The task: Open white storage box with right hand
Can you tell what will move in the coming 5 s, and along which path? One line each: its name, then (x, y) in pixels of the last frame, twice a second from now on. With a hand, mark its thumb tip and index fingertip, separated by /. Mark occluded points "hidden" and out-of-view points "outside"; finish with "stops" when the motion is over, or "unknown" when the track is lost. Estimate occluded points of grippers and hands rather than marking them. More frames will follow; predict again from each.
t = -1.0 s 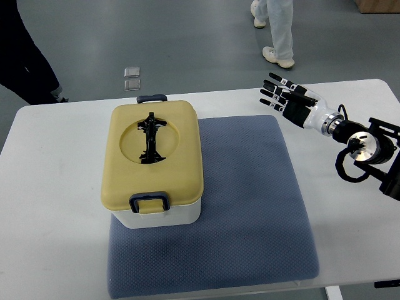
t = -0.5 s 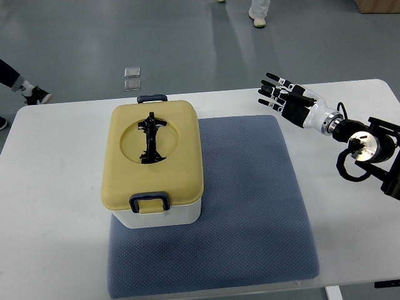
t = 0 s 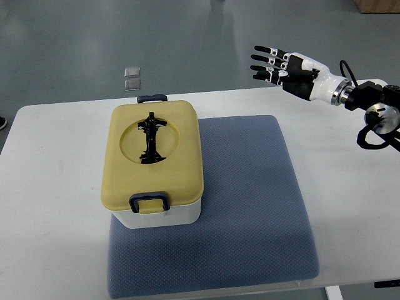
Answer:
yellow lid with black handle: (152, 154) (152, 154) (152, 154) (152, 154) (152, 154) (154, 153) (155, 153) (175, 122) (195, 90) (248, 70) (279, 87)
white and black robot hand: (253, 77)/(254, 47) (251, 63)/(238, 14) (226, 87)/(197, 49) (201, 112)/(156, 85) (176, 137)/(115, 121) (171, 134)/(130, 128) (166, 131)/(146, 135) (184, 94)/(166, 96) (203, 57)/(187, 57) (258, 36)/(243, 35) (293, 60)/(279, 58)

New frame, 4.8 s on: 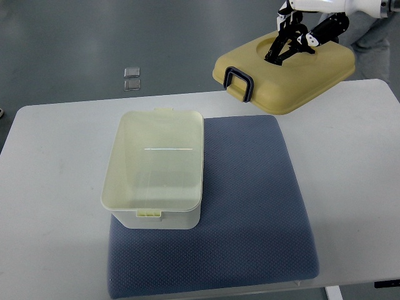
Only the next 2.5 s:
yellow lid with black handle: (284, 69) (272, 114) (259, 156) (257, 159) stops
white and black robot hand: (298, 41)/(284, 38) (286, 90)/(272, 88) (269, 136)/(251, 130) (266, 142)/(227, 105) (262, 113)/(231, 63) (260, 88)/(255, 68)

